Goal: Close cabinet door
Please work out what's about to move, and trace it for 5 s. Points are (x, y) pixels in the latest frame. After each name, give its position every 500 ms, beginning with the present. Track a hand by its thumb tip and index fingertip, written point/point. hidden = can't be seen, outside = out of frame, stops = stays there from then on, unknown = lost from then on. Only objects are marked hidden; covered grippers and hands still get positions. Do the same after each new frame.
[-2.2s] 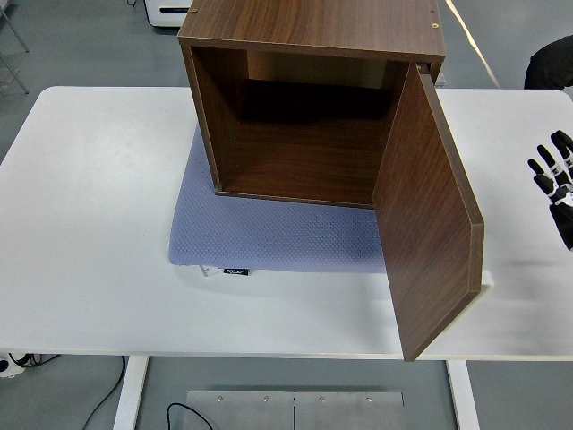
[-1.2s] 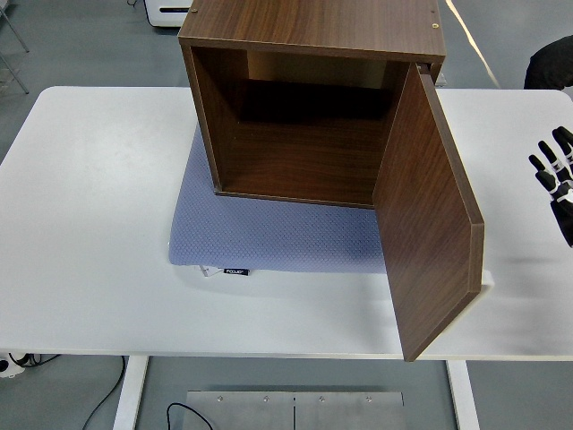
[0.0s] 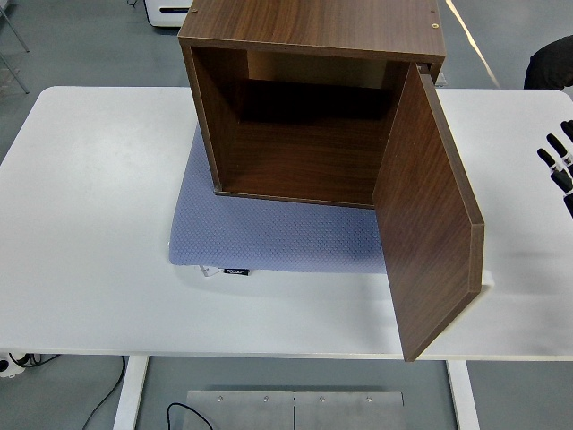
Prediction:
black and white robot hand: (552, 176)/(539, 150) (558, 191)/(528, 154) (560, 214)/(532, 177) (569, 226)/(543, 189) (571, 251)/(547, 215) (567, 265)/(542, 229) (553, 278)/(526, 238) (536, 286)/(506, 240) (516, 294)/(488, 244) (499, 293)/(473, 245) (483, 288)/(459, 244)

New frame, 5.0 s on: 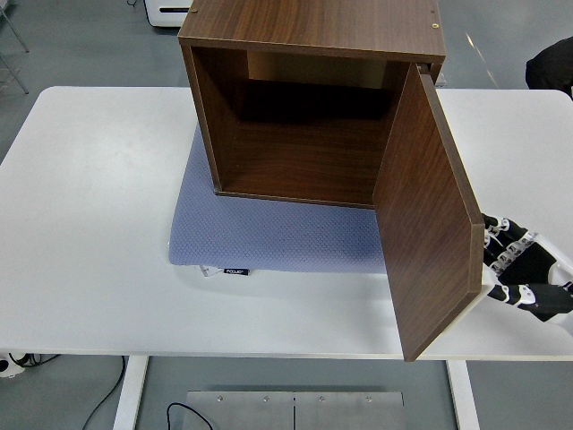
brown wooden cabinet door: (426, 213) (426, 213) (415, 213) (393, 212) (370, 205) (351, 197) (339, 190) (327, 182) (321, 176) (315, 169) (312, 164)
black and white robot hand: (483, 288)/(459, 244) (472, 288)/(446, 242) (451, 284)/(425, 236) (427, 279)/(399, 229) (408, 277)/(377, 225) (395, 279)/(362, 226) (386, 275)/(352, 223) (375, 267)/(342, 218) (365, 259)/(331, 210) (353, 250)/(319, 201) (339, 246)/(304, 195)

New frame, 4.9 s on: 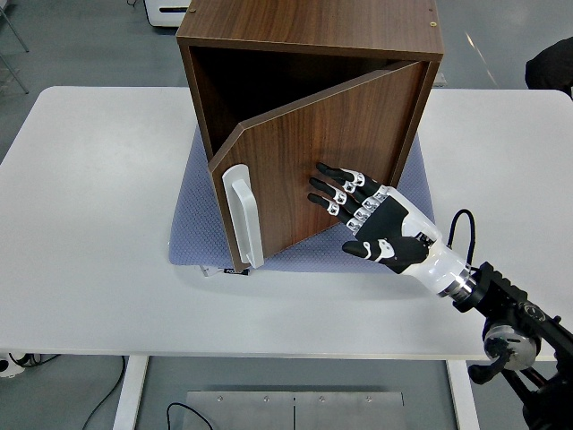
brown wooden cabinet door: (312, 165) (311, 160) (308, 154) (306, 146) (305, 140) (306, 132) (307, 129) (308, 127) stops
black and white robot hand: (343, 246)/(309, 196) (327, 244)/(291, 193) (318, 228)/(287, 179) (306, 214)/(279, 167) (286, 200)/(264, 155) (283, 182)/(266, 138) (273, 176)/(259, 132) (260, 167)/(252, 132) (260, 157)/(253, 132) (265, 172)/(253, 130) (315, 194)/(296, 151)

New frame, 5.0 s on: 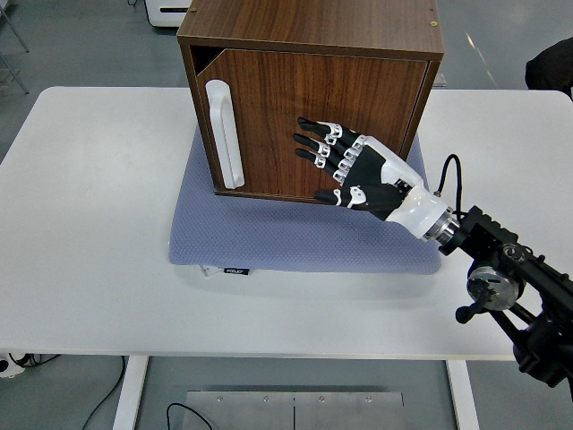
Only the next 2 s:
black and white robot hand: (315, 194)/(296, 151) (380, 199)/(358, 154) (426, 211)/(401, 162) (483, 203)/(464, 160) (519, 197)/(504, 158)

